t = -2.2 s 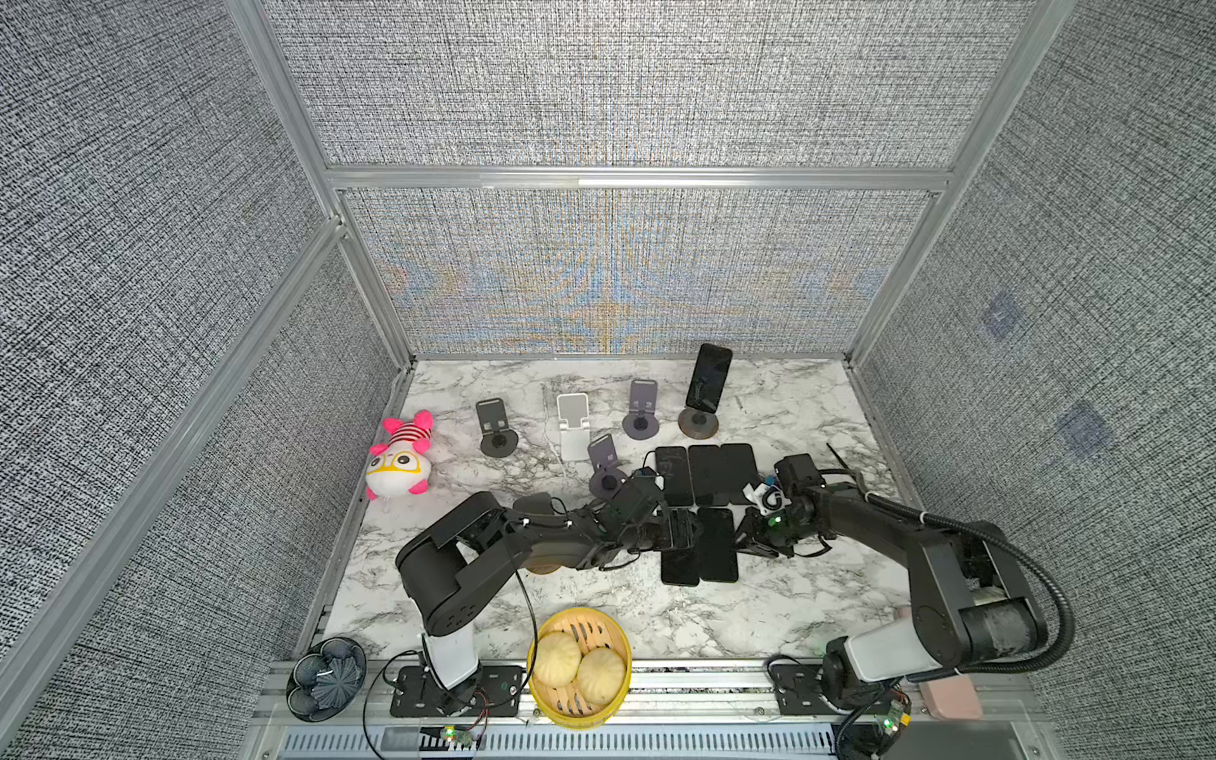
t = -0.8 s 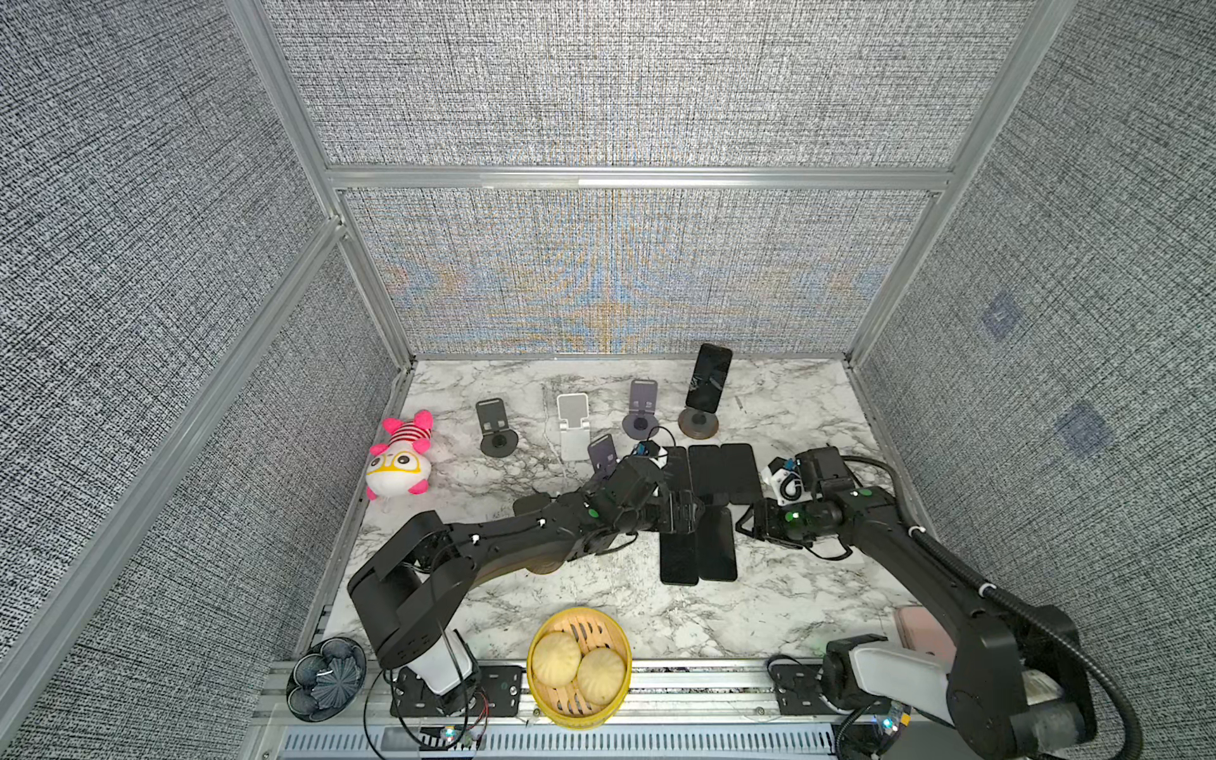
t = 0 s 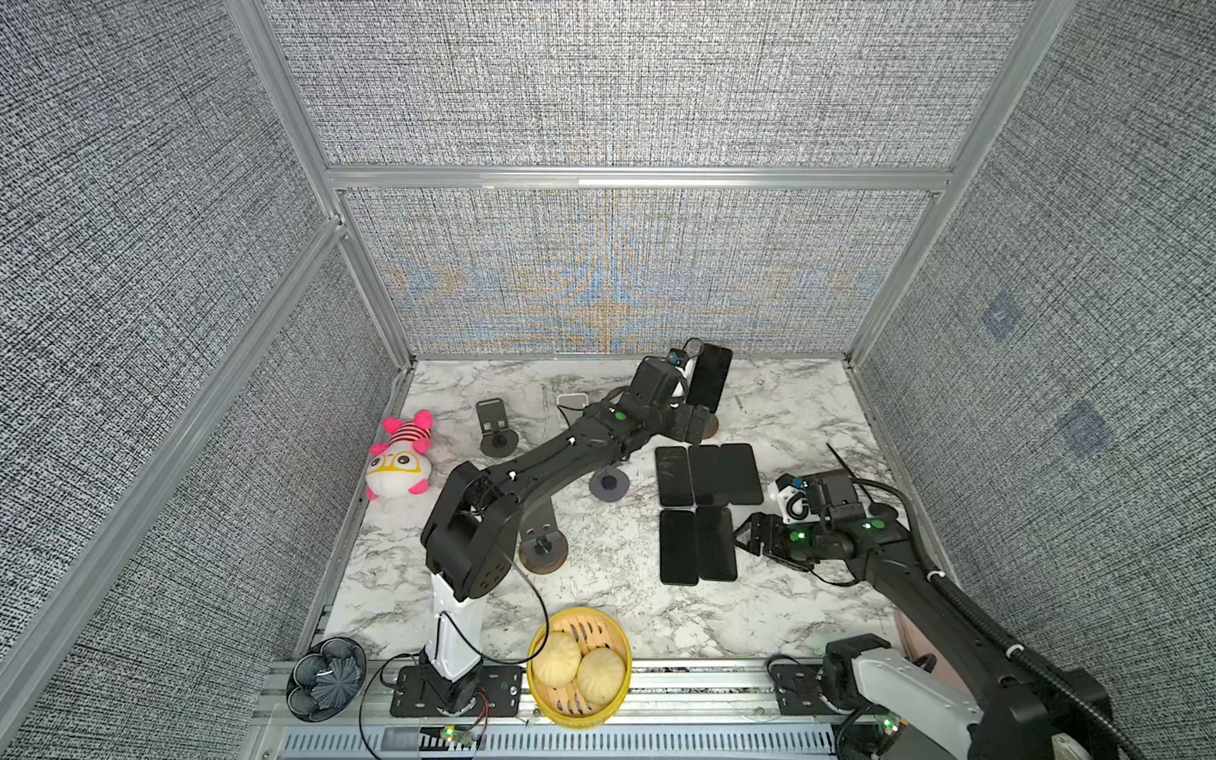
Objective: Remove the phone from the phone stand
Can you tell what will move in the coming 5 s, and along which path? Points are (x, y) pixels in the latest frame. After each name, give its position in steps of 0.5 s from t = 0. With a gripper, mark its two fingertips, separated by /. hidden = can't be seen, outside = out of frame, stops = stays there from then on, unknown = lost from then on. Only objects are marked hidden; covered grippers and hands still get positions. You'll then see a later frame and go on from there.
black smartphone: (709, 378) (709, 378) (709, 378) (709, 378) (709, 378) (709, 378) (709, 378) (708, 376) (698, 390) (677, 433) (668, 455)
robot's left gripper: (663, 401)/(707, 416) (667, 376)/(706, 393) (682, 379)/(720, 396) (689, 380)/(728, 396) (685, 386)/(725, 399) (686, 390)/(719, 400) (688, 392)/(717, 402) (687, 385)/(717, 395) (677, 396)/(709, 408) (658, 458)/(688, 467) (653, 482)/(685, 490)
robot's right gripper: (731, 539)/(762, 551) (730, 544)/(765, 557) (732, 549)/(767, 562) (734, 551)/(769, 563) (735, 550)/(771, 561) (735, 551)/(771, 561) (736, 550)/(772, 560) (739, 543)/(776, 553) (745, 514)/(780, 524) (736, 493)/(754, 496) (694, 477)/(705, 478)

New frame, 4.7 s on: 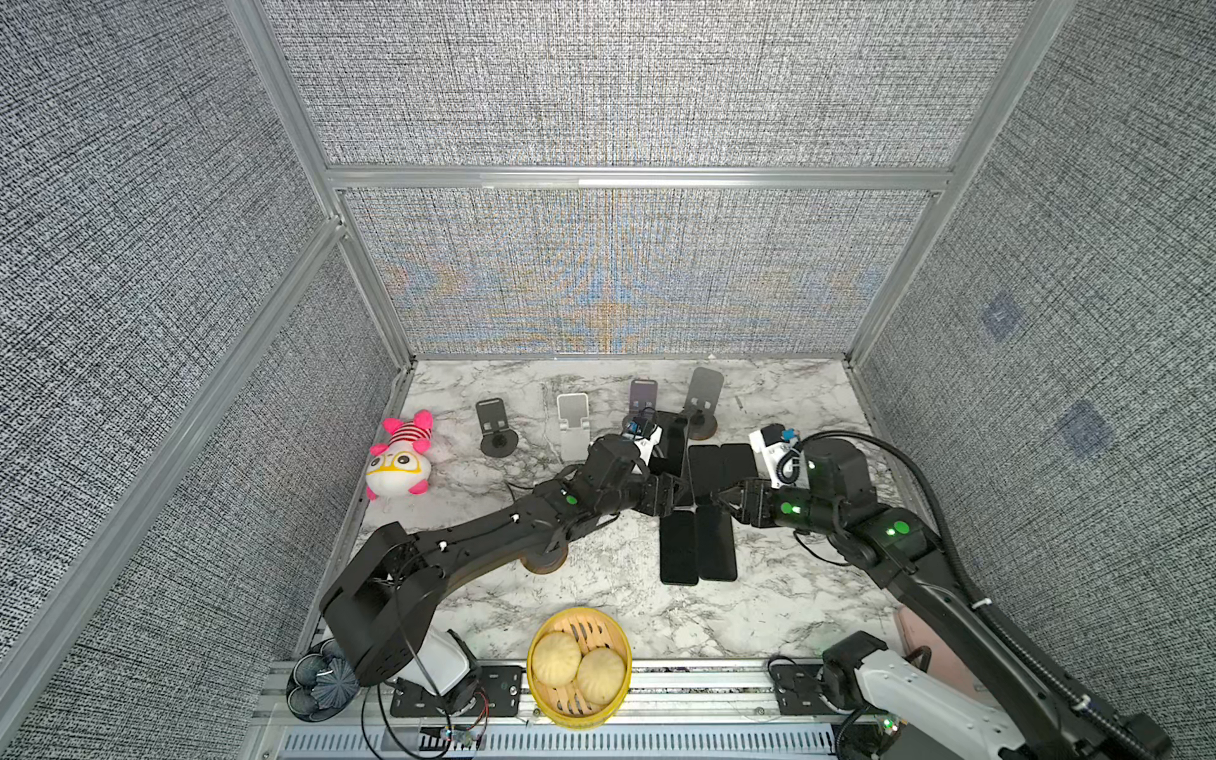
black smartphone: (669, 450) (667, 458) (669, 463) (673, 464) (684, 463) (727, 476) (769, 512) (762, 539) (752, 538) stops
robot's left gripper: (653, 475)/(684, 484) (655, 485)/(687, 491) (662, 488)/(693, 494) (666, 489)/(697, 494) (662, 485)/(704, 493) (651, 491)/(694, 498) (640, 524)/(681, 522) (648, 535)/(686, 528) (654, 539)/(690, 531) stops
robot's right gripper: (712, 492)/(726, 493) (683, 474)/(697, 475) (681, 469)/(687, 470) (684, 467)/(686, 467) (690, 467)/(691, 467) (729, 475)/(730, 475) (784, 512)/(786, 512) (767, 535)/(769, 536) (759, 533)/(760, 533) stops

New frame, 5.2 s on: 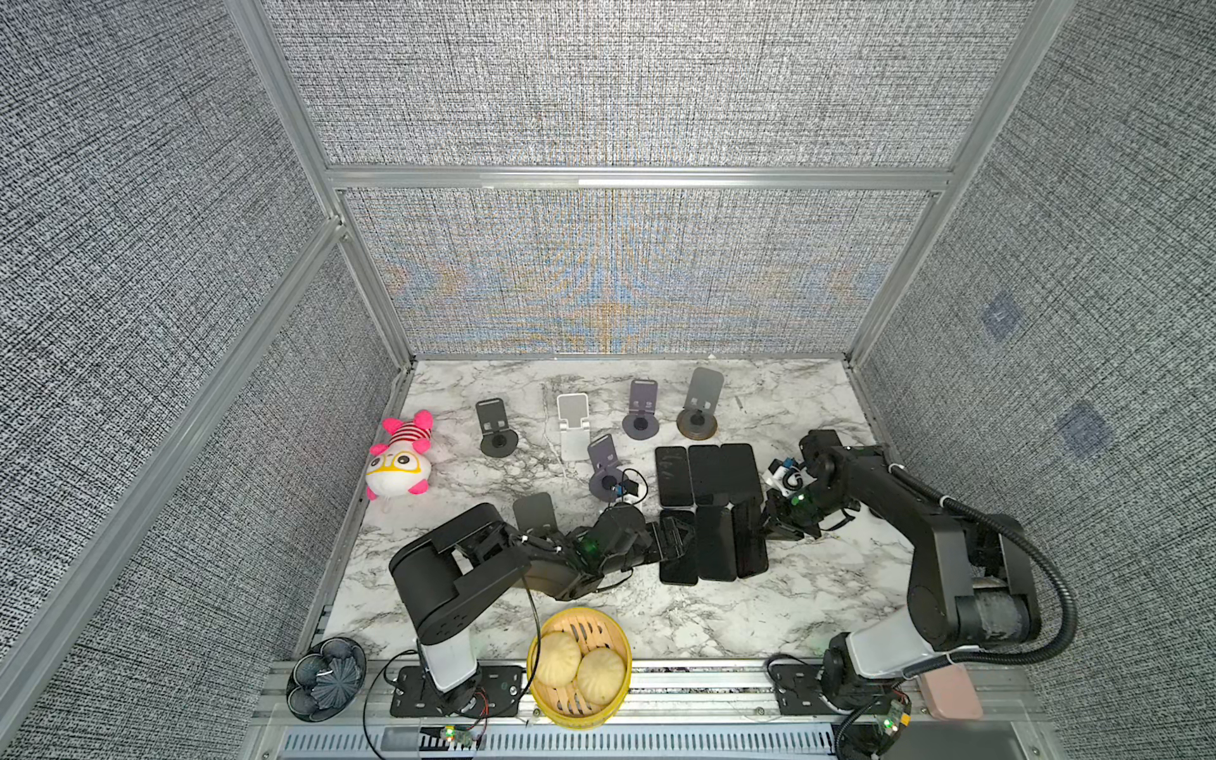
robot's left gripper: (658, 541)/(693, 532) (658, 541)/(693, 533) (658, 541)/(693, 533) (658, 541)/(693, 532) (658, 541)/(693, 533) (659, 542)/(693, 533) (657, 542)/(693, 533) (651, 521)/(692, 517) (590, 463)/(640, 463) (416, 463)/(476, 448) (386, 490)/(438, 471)
robot's right gripper: (754, 535)/(759, 537) (751, 535)/(762, 539) (749, 535)/(765, 541) (748, 535)/(769, 544) (747, 535)/(771, 544) (747, 531)/(771, 539) (747, 529)/(773, 538) (752, 507)/(784, 515) (769, 473)/(815, 479) (782, 471)/(831, 477) (780, 475)/(828, 482)

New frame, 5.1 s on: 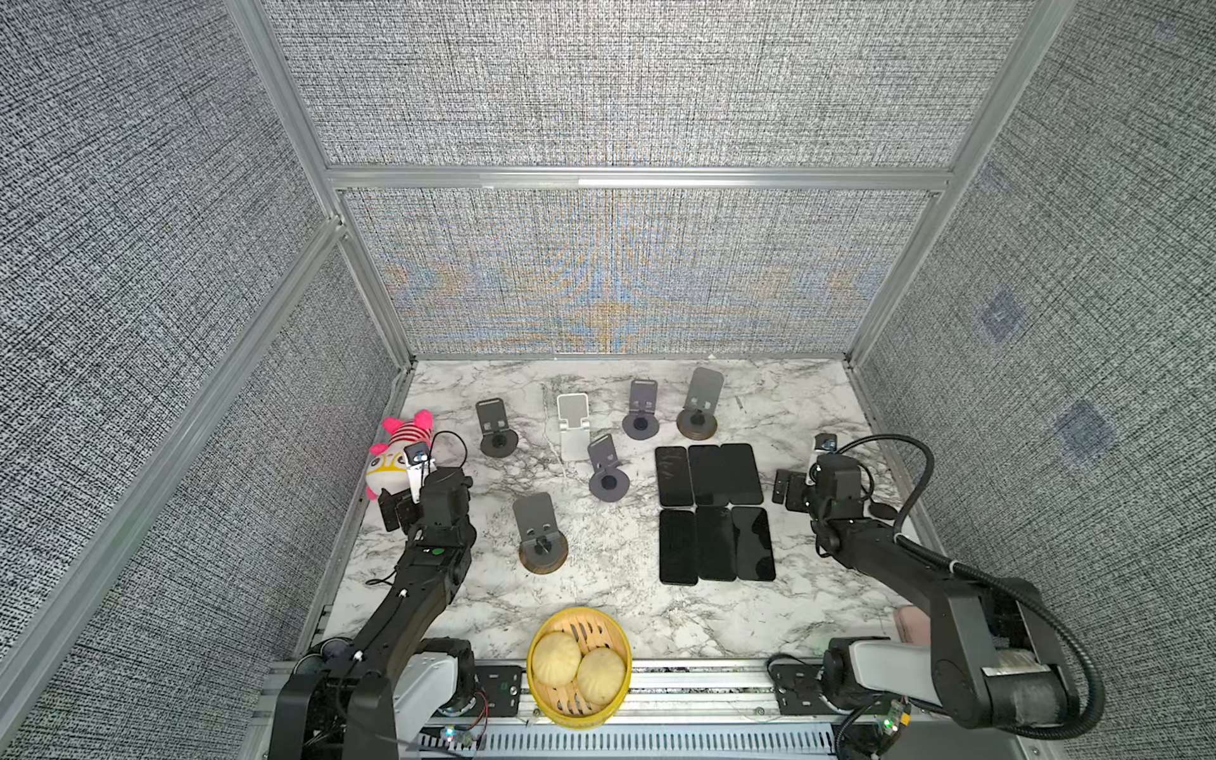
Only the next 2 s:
robot's left gripper: (385, 491)/(437, 471) (395, 479)/(445, 463) (402, 470)/(452, 456) (441, 465)/(489, 461) (436, 462)/(484, 455)

